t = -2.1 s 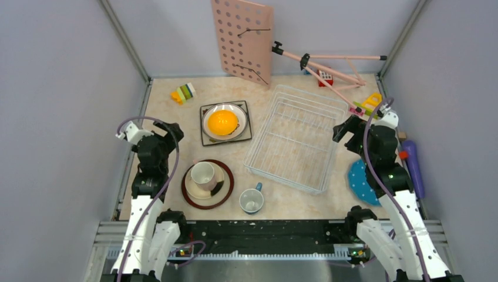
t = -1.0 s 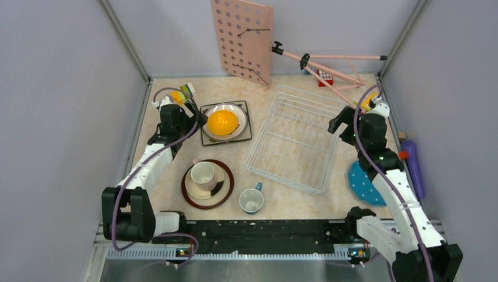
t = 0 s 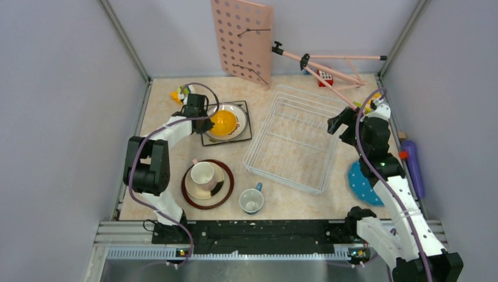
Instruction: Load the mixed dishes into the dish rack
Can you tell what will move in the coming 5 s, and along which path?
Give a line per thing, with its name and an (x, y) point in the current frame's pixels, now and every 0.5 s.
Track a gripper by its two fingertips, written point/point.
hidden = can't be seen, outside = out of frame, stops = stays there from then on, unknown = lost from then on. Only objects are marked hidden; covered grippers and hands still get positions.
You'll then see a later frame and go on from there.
yellow bowl: (223, 122) (229, 113) (242, 100) (249, 102) (251, 104) (256, 109) (258, 110) (280, 112) (301, 145) (309, 166) (309, 175)
robot's left gripper: (208, 129)/(210, 128) (211, 119)/(211, 119) (234, 106)/(234, 106) (242, 109)/(242, 109) (245, 109)/(245, 109) (248, 113)/(248, 113) (247, 117)/(249, 114) (242, 125)/(250, 116) (231, 133)/(243, 128) (238, 147)/(249, 145) (244, 151)/(253, 150)
robot's right gripper: (330, 120)/(351, 129) (314, 120)/(332, 125) (274, 119)/(284, 117) (254, 118)/(266, 113) (253, 116)/(264, 111) (257, 111)/(266, 108) (261, 113)/(268, 112) (275, 115)/(287, 114) (293, 141)/(308, 138) (298, 163)/(312, 158) (295, 173)/(313, 166)

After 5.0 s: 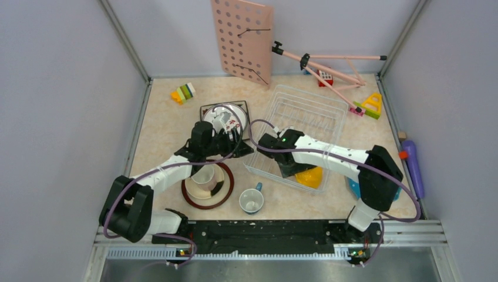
yellow bowl: (309, 175) (306, 177) (305, 177) (305, 177) (300, 174) stops
blue mug: (251, 200) (251, 200) (251, 200) (251, 200) (251, 200) (251, 200) (255, 203) (262, 184) (272, 155) (279, 133) (278, 132)
robot's left gripper: (244, 150)/(253, 150) (243, 150)/(252, 150) (235, 148)/(246, 147) (233, 175)/(246, 177) (237, 188)/(248, 191) (239, 193)/(249, 197) (244, 201)/(244, 201) (251, 182)/(251, 182) (258, 144)/(258, 144) (268, 134)/(268, 134) (268, 135)/(268, 135)
robot's right gripper: (295, 173)/(313, 166) (281, 166)/(306, 161) (307, 149)/(331, 153) (323, 160)/(334, 163) (315, 152)/(325, 155) (314, 140)/(334, 146) (313, 138)/(335, 142) (293, 143)/(309, 141) (285, 145)/(289, 141) (286, 142)/(284, 138) (283, 141)/(280, 139)

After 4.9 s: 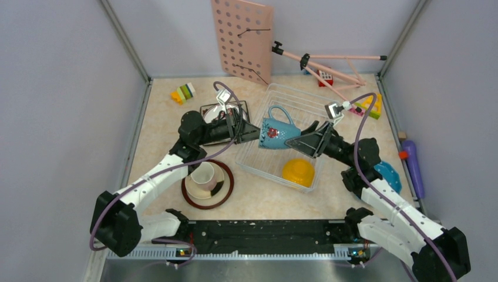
blue mug: (279, 132) (276, 133) (290, 131) (306, 143) (310, 145) stops
robot's left gripper: (268, 133)/(268, 133) (268, 135)/(268, 134) (246, 136)/(256, 135) (230, 137)/(245, 136) (228, 141)/(243, 140) (228, 142)/(243, 141) (228, 144)/(243, 143) (230, 147)/(245, 146) (226, 145)/(241, 145) stops
robot's right gripper: (285, 140)/(282, 138) (281, 139)/(280, 139) (290, 132)/(300, 137) (301, 141)/(316, 147) (306, 142)/(322, 147) (302, 149)/(318, 154) (299, 147)/(319, 155) (302, 140)/(325, 149) (333, 134)/(356, 147) (354, 163)/(369, 182) (346, 165)/(359, 183)

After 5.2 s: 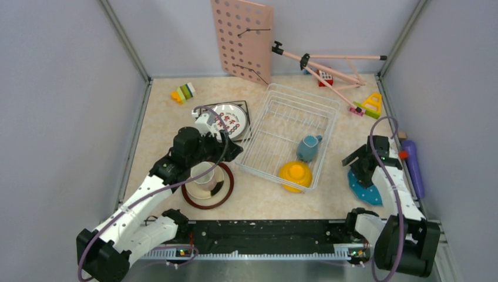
blue polka-dot plate: (373, 182) (371, 182) (357, 178) (349, 174) (349, 174) (349, 174) (349, 174) (343, 163) (344, 156) (346, 156) (340, 161)
robot's left gripper: (227, 147)/(242, 149) (226, 147)/(241, 148) (225, 146)/(239, 146) (224, 145)/(239, 145) (224, 145)/(239, 146) (224, 145)/(239, 146) (224, 145)/(239, 146) (225, 146)/(240, 147) (230, 149)/(244, 150) (248, 148)/(262, 157) (240, 140)/(255, 150)
robot's right gripper: (345, 166)/(358, 181) (347, 167)/(354, 173) (326, 161)/(330, 165) (326, 146)/(338, 156) (348, 166)/(362, 179) (352, 171)/(367, 190) (345, 181)/(357, 199) (347, 180)/(347, 181) (357, 171)/(358, 171) (366, 165)/(366, 166) (352, 182)/(352, 183)

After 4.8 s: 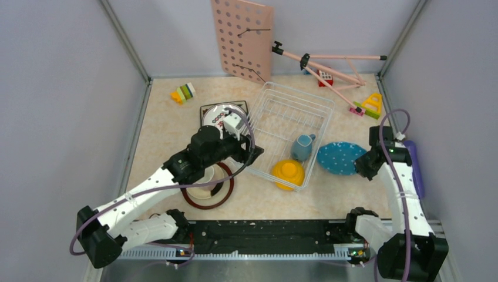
blue polka-dot plate: (342, 158) (338, 163) (338, 163) (337, 160) (340, 160) (342, 156) (343, 152) (345, 150) (350, 147) (340, 141) (313, 108)
robot's left gripper: (249, 139)/(263, 149) (239, 140)/(254, 149) (240, 142)/(255, 152) (241, 142)/(256, 152) (256, 143)/(268, 157) (291, 137)/(298, 159) (325, 149)/(323, 174) (342, 156)/(340, 172) (352, 161)/(352, 166) (338, 150)/(340, 155) (305, 91)/(308, 92)
robot's right gripper: (358, 171)/(359, 171) (349, 186)/(349, 186) (345, 179)/(351, 189) (348, 181)/(348, 181) (354, 177)/(355, 177) (359, 168)/(359, 169) (360, 167)/(360, 167) (361, 165)/(361, 166) (373, 142)/(383, 161) (414, 125)/(424, 150) (407, 126)/(417, 149)

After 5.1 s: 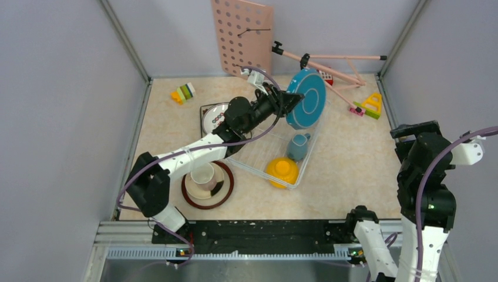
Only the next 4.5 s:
blue polka-dot plate: (306, 99) (276, 103) (288, 99) (294, 102) (293, 104) (294, 104) (294, 107) (292, 116) stops
robot's left gripper: (299, 93)/(302, 93) (273, 97)/(278, 99) (285, 92)/(289, 93) (294, 95)/(297, 96) (292, 95)/(295, 95) (293, 95)/(297, 95) (292, 97)/(295, 97) (293, 111)/(297, 112) (294, 112)/(298, 113) (293, 108)/(306, 113)
robot's right gripper: (403, 125)/(414, 148) (390, 124)/(402, 145) (383, 124)/(397, 143) (380, 124)/(393, 143) (378, 125)/(391, 143) (377, 125)/(390, 143) (378, 125)/(390, 143) (381, 129)/(394, 147) stops

